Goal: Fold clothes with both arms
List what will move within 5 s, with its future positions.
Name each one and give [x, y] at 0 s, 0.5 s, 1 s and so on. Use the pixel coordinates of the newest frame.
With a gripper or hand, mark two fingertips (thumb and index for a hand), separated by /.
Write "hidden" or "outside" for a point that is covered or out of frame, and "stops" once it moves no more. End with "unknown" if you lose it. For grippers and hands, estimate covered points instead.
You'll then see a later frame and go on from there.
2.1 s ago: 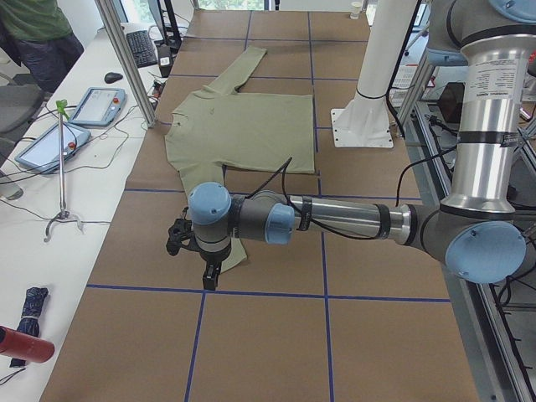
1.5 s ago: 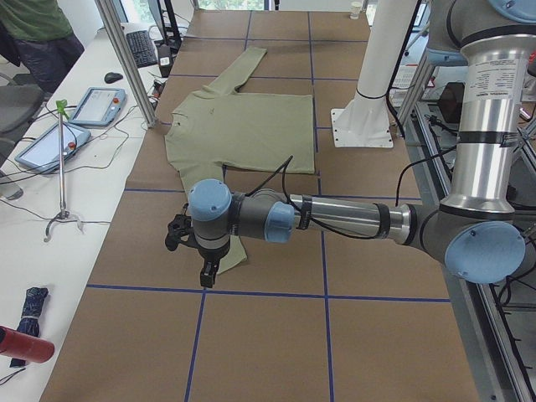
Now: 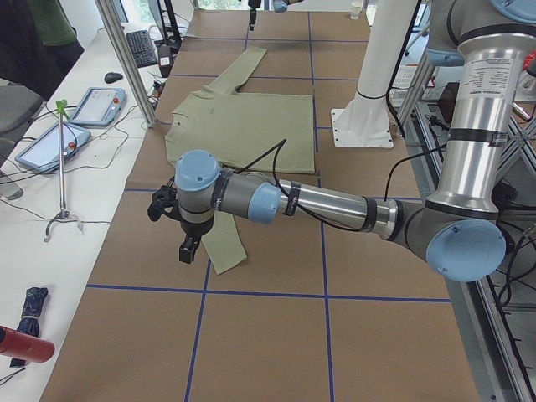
robot's right gripper: [252, 31]/[251, 26] [252, 44]/[251, 39] [253, 48]/[252, 43] [253, 49]/[252, 45] [253, 50]/[252, 46] [252, 51]/[252, 47] [253, 51]/[253, 47] [253, 51]/[253, 47] [253, 51]/[253, 47] [252, 50]/[252, 49] [248, 44]/[248, 44]

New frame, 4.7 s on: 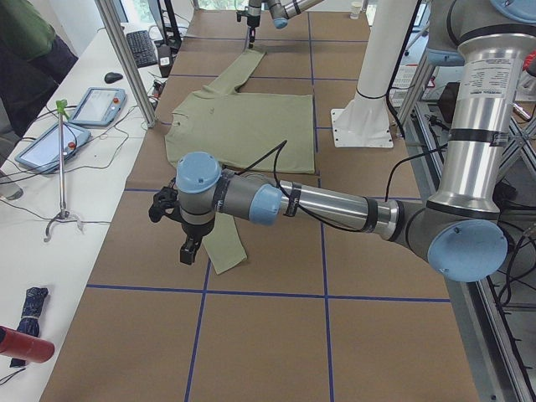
hand on the right: outside outside outside outside outside outside outside [2, 50]/[2, 56] [2, 46]/[2, 51] [3, 38]/[1, 43] [4, 30]/[1, 35]
robot's left gripper: [191, 260]/[204, 232] [191, 260]/[204, 232] [191, 261]/[204, 234] [192, 263]/[204, 234] [192, 264]/[205, 236] [193, 264]/[205, 236] [193, 265]/[205, 237] [191, 264]/[204, 236] [172, 240]/[187, 214] [199, 228]/[213, 208] [227, 255]/[241, 236]
robot's right gripper: [251, 49]/[251, 49] [246, 40]/[246, 40] [240, 42]/[240, 41] [223, 61]/[223, 61] [210, 90]/[210, 89] [209, 107]/[209, 107] [207, 116]/[207, 116] [203, 123]/[207, 113] [195, 106]/[202, 93] [194, 62]/[197, 51] [208, 45]/[209, 35]

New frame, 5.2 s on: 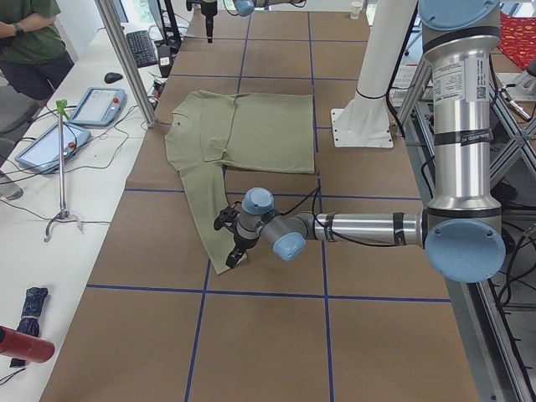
olive green long-sleeve shirt: [234, 145] [234, 145] [234, 145] [234, 145] [234, 145] [234, 144] [234, 141] [234, 139] [237, 135] stops
hand on the left: outside outside outside outside outside outside outside [32, 120]/[27, 129] [32, 119]/[27, 128] [31, 110]/[27, 119] [28, 91]/[26, 99]
hand on the right: [4, 27]/[1, 31] outside outside outside outside outside outside [66, 68]/[72, 69] [64, 63]/[65, 69] stops
robot's left gripper: [232, 265]/[246, 247] [236, 265]/[250, 248] [236, 263]/[248, 249] [234, 262]/[246, 249] [237, 263]/[247, 251] [241, 257]/[242, 256] [231, 232]/[231, 231] [196, 170]/[197, 170] [197, 109]/[197, 108] [217, 77]/[217, 76] [230, 80]/[230, 80]
robot's right gripper: [210, 44]/[211, 34] [211, 43]/[211, 34] [211, 44]/[211, 34] [211, 44]/[211, 34] [211, 44]/[211, 35] [210, 44]/[211, 35] [211, 44]/[212, 35] [213, 34]/[213, 24] [214, 29]/[214, 20] stops

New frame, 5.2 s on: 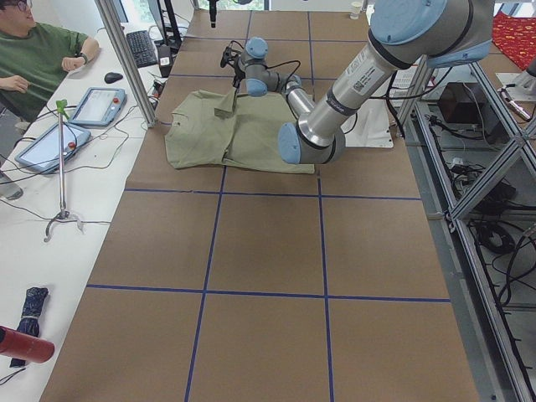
hand on the left: [27, 82]/[26, 90] [28, 95]/[26, 103] [30, 108]/[25, 116] [31, 120]/[25, 129] stops
hand on the right: [64, 60]/[64, 69] [55, 48]/[52, 52] [45, 36]/[41, 36] [35, 24]/[30, 20] [31, 21]/[26, 17] [28, 19]/[23, 15] [27, 21]/[22, 17] stops
robot's left gripper: [235, 84]/[235, 82] [241, 92]/[247, 77] [223, 118]/[232, 102] [193, 152]/[207, 138] [188, 165]/[203, 150] [188, 167]/[204, 151] stops
robot's right gripper: [214, 28]/[214, 19] [213, 36]/[214, 26] [212, 54]/[214, 44] [214, 82]/[216, 70] [221, 106]/[222, 93] [224, 117]/[225, 107] [226, 121]/[226, 112] [226, 120]/[226, 113] stops

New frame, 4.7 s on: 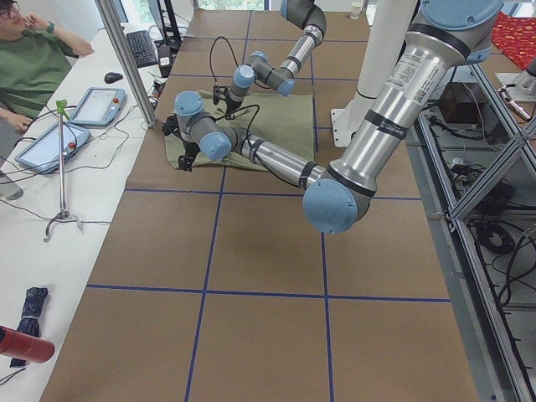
hand on the right: [25, 23]/[20, 19] [24, 24]/[19, 20] [23, 25]/[18, 20] [23, 26]/[18, 21] [23, 26]/[18, 21] [23, 27]/[18, 22] [22, 27]/[17, 22] [21, 29]/[16, 25] [34, 23]/[29, 18] [47, 14]/[44, 9] [51, 11]/[48, 6]
robot's left gripper: [190, 170]/[205, 154] [190, 170]/[205, 154] [190, 168]/[204, 152] [190, 166]/[204, 150] [190, 165]/[204, 149] [194, 160]/[206, 143] [232, 147]/[240, 127] [283, 135]/[284, 114] [307, 151]/[304, 131] [307, 169]/[304, 150] [307, 174]/[304, 156]
robot's right gripper: [227, 120]/[227, 115] [227, 115]/[227, 115] [226, 102]/[226, 102] [223, 92]/[223, 92] [221, 91]/[221, 89] [222, 96]/[219, 86] [242, 81]/[243, 72] [278, 63]/[282, 58] [293, 70]/[298, 66] [295, 78]/[300, 75] [295, 79]/[299, 75]

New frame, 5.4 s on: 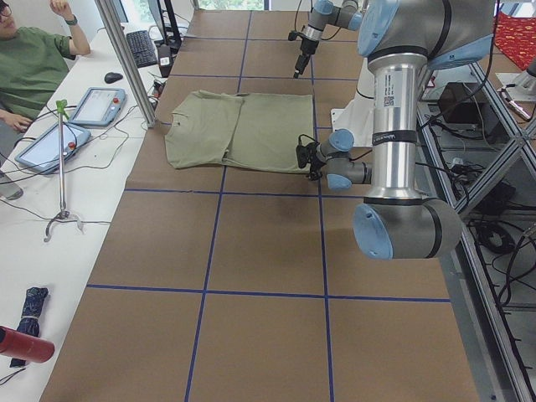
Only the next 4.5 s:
hand on the left: [31, 121]/[26, 130] [31, 121]/[26, 130] [31, 121]/[26, 130] [31, 121]/[26, 130] [31, 121]/[26, 130] [31, 121]/[26, 130] [31, 121]/[26, 130] [28, 102]/[24, 109] [19, 56]/[19, 58] [11, 10]/[15, 6]
hand on the right: [54, 9]/[51, 3] [30, 19]/[26, 14] [22, 23]/[17, 18] [22, 23]/[17, 18] [22, 23]/[17, 18] [22, 23]/[17, 18] [22, 22]/[17, 17] [25, 20]/[20, 14] [30, 14]/[25, 8] [36, 8]/[30, 2]
robot's left gripper: [307, 176]/[304, 158] [309, 174]/[306, 157] [309, 173]/[307, 159] [309, 167]/[309, 166] [312, 159]/[311, 158] [308, 146]/[308, 145] [307, 141]/[307, 140] stops
robot's right gripper: [295, 79]/[299, 75] [295, 79]/[299, 75] [295, 79]/[299, 76] [295, 79]/[300, 76] [295, 80]/[300, 77] [296, 79]/[303, 77] [301, 87]/[306, 85] [306, 93]/[310, 90] stops

